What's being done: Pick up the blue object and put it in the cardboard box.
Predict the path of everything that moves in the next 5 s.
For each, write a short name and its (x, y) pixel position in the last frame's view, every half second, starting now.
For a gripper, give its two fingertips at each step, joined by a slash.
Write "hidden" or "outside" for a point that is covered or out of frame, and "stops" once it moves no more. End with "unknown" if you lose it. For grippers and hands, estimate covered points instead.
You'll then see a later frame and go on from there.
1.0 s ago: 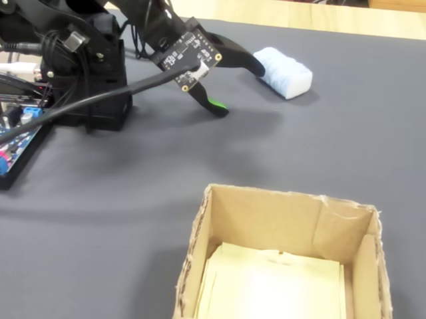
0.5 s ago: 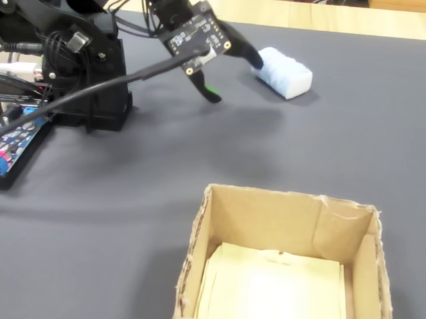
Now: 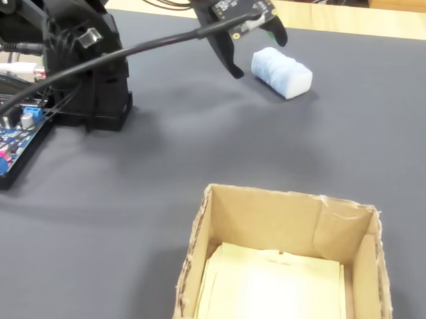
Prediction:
light blue sponge block: (282, 73) (282, 73) (288, 69) (294, 65) (300, 63) (295, 79) (301, 98) (292, 163) (292, 244) (300, 307) (300, 307)
black robot gripper: (240, 76)/(284, 45) (258, 71)/(296, 44) (266, 73)/(303, 46) (275, 74)/(309, 48) (284, 77)/(317, 51) (284, 93)/(320, 68) (288, 111)/(323, 93) (281, 161)/(312, 156) (296, 184)/(327, 170) (309, 159)/(346, 118) (274, 123)/(310, 80)

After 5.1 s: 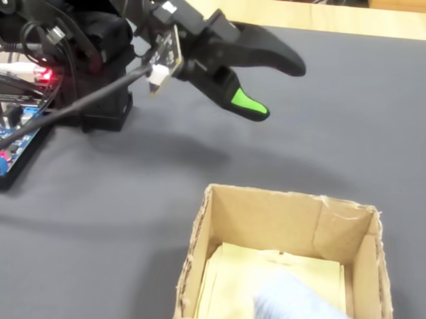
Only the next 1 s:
black robot gripper: (267, 116)/(303, 72) (230, 138)/(266, 104) (230, 138)/(266, 104)

